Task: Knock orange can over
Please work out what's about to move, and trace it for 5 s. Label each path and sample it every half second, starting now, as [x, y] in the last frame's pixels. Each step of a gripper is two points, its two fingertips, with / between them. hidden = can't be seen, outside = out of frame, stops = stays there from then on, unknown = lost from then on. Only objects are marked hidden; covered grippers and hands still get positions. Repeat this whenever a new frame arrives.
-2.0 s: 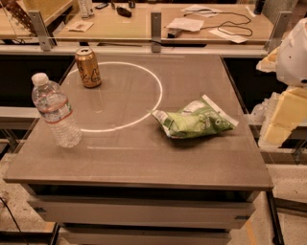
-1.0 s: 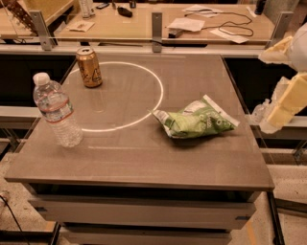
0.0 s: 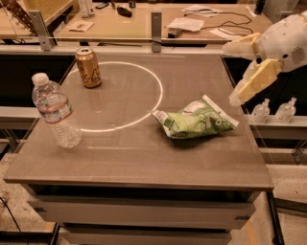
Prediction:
robot gripper: [233, 103]/[224, 48] [220, 99]/[216, 51] [207, 96]/[208, 54] [191, 92]/[197, 55] [170, 87]/[182, 53] [148, 82]/[167, 51] [141, 80]/[162, 51] [130, 84]/[154, 56] [120, 87]/[146, 62] [108, 90]/[130, 63] [97, 92]/[114, 64]

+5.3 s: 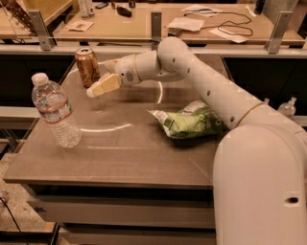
orange can: [88, 68] [88, 68] [88, 68] [88, 68] [88, 67] [92, 63] [107, 54] [124, 48] [133, 47] [135, 54] [137, 58]
robot gripper: [89, 94]/[103, 64] [84, 90]/[98, 63] [78, 82]/[93, 57] [72, 78]/[88, 56] [71, 73]/[83, 57] [78, 67]/[84, 57] [94, 57]/[100, 47] [113, 56]/[117, 42] [128, 60]/[126, 42] [134, 68]/[127, 50] [138, 72]/[129, 54]

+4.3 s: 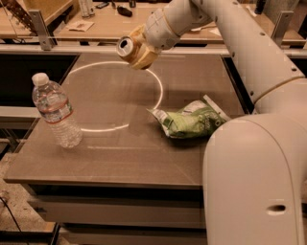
orange can: [134, 53] [136, 57] [139, 61] [142, 66] [146, 70] [152, 72] [159, 76] [169, 78] [179, 83] [184, 92] [181, 97]
robot gripper: [133, 67]/[126, 48] [136, 71]/[128, 52] [142, 75]/[130, 58] [148, 80]/[132, 65] [153, 84]/[134, 71] [157, 87]/[138, 72] [164, 90]/[145, 75] [174, 93]/[154, 77] [185, 95]/[165, 81] [192, 100]/[171, 89] [190, 104]/[168, 94]

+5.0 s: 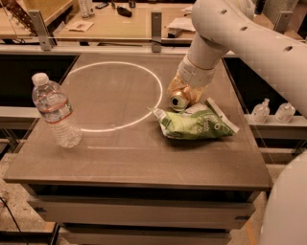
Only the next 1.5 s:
orange can: [181, 97] [181, 96] [180, 94] [179, 91]
robot gripper: [190, 104]/[168, 94] [189, 104]/[168, 93] [197, 105]/[164, 89] [208, 106]/[158, 84]

